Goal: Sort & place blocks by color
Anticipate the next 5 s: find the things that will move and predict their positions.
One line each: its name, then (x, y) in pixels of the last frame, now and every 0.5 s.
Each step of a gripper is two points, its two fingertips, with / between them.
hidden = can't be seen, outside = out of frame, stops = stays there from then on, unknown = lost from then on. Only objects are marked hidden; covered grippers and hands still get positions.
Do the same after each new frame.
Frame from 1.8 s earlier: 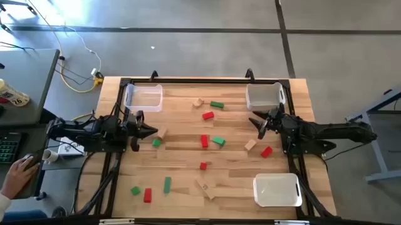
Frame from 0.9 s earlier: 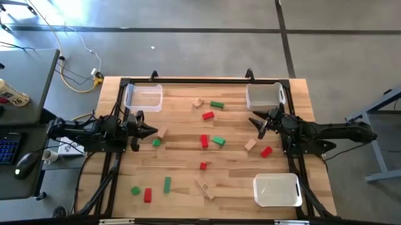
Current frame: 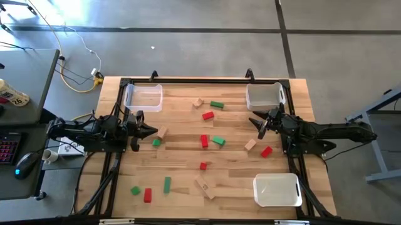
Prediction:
robot's right gripper: (249, 118)/(252, 112) (249, 118)/(252, 112) (249, 118)/(252, 112) (249, 118)/(252, 112) (249, 118)/(252, 112) (249, 118)/(252, 112) (248, 118)/(251, 113) (252, 112)/(253, 107) (262, 97)/(266, 91) (251, 103)/(255, 97) (235, 122)/(237, 115)

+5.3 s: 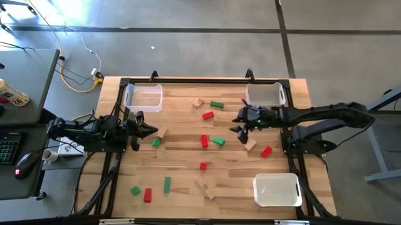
green rectangular block: (219, 141) (219, 141) (219, 141) (219, 140) (223, 133) (234, 120) (245, 107) (251, 99) hidden hidden hidden
robot's left gripper: (158, 130)/(158, 130) (158, 122)/(158, 122) (157, 121)/(157, 121) (157, 121)/(157, 121) (157, 121)/(157, 121) stops
robot's right gripper: (228, 129)/(231, 122) (222, 138)/(224, 131) (220, 144)/(222, 137) (219, 144)/(222, 138) (219, 143)/(220, 140) (217, 132)/(218, 129) (236, 110)/(239, 107) (260, 102)/(264, 101) (269, 98)/(273, 97) (265, 95)/(269, 94) (260, 100)/(263, 99)

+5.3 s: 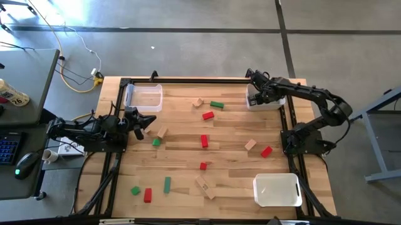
robot's left gripper: (156, 117)/(156, 117) (156, 116)/(157, 119) (154, 117)/(155, 119) (157, 119)/(159, 121) (160, 126)/(163, 129) (160, 132)/(163, 133) (161, 129)/(164, 131) (160, 127)/(166, 130) (160, 129)/(166, 132) (160, 131)/(164, 133) (164, 125)/(166, 127)
robot's right gripper: (259, 101)/(264, 100) (259, 99)/(266, 97) (257, 92)/(265, 91) (258, 83)/(265, 82) (258, 84)/(265, 83) (258, 84)/(265, 83) (258, 85)/(266, 83) (258, 85)/(266, 84) (259, 86)/(266, 84) (255, 89)/(262, 87) (244, 95)/(250, 92)

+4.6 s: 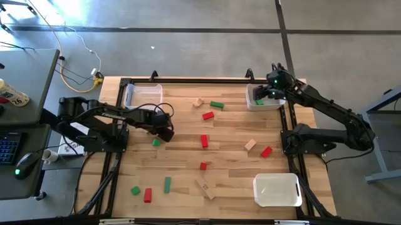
plain wooden block: hidden hidden (160, 104) (154, 96) hidden hidden hidden hidden hidden (159, 97) (159, 97)
robot's left gripper: (161, 131)/(164, 133) (164, 122)/(167, 124) (159, 103)/(162, 105) (149, 94)/(153, 96) (145, 94)/(149, 96) (148, 98)/(152, 100) (148, 100)/(153, 101) (150, 98)/(156, 98) (152, 96)/(157, 98) (153, 94)/(158, 96) (147, 86)/(152, 88)
robot's right gripper: (254, 90)/(261, 88) (241, 95)/(246, 92) (233, 98)/(238, 95) (223, 104)/(227, 100) (210, 112)/(213, 107) (202, 114)/(205, 107) (202, 116)/(206, 110) (208, 119)/(213, 114) (206, 118)/(211, 113) (205, 121)/(210, 117) (203, 130)/(209, 127)

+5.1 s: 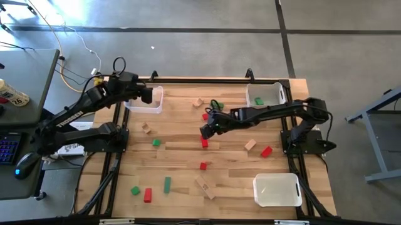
robot's right gripper: (203, 132)/(209, 129) (196, 135)/(203, 132) (192, 128)/(199, 124) (198, 136)/(205, 132) (200, 141)/(207, 137) (201, 144)/(208, 141) (204, 146)/(207, 143) (211, 138)/(214, 135) (227, 127)/(229, 124) (239, 127)/(242, 124) (258, 134)/(262, 132)

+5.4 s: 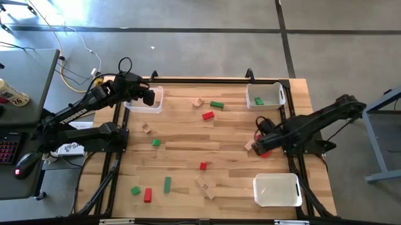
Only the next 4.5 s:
red rectangular block: (260, 139) (259, 157) (267, 179) (268, 186) hidden hidden hidden (265, 189) (264, 187) hidden
robot's left gripper: (147, 88)/(153, 91) (154, 99)/(159, 102) (159, 118)/(164, 120) (162, 134)/(167, 137) (165, 151)/(171, 154) (159, 160)/(165, 163) (157, 169)/(163, 172) (158, 174)/(165, 176) (160, 177)/(167, 180) (163, 178)/(170, 181)
robot's right gripper: (261, 144)/(264, 142) (261, 163)/(263, 159) (269, 183)/(270, 179) (270, 190)/(271, 186) (268, 192)/(270, 188) (270, 194)/(273, 189) (268, 194)/(273, 187) (266, 195)/(272, 187) (263, 190)/(271, 182) (260, 184)/(268, 176)

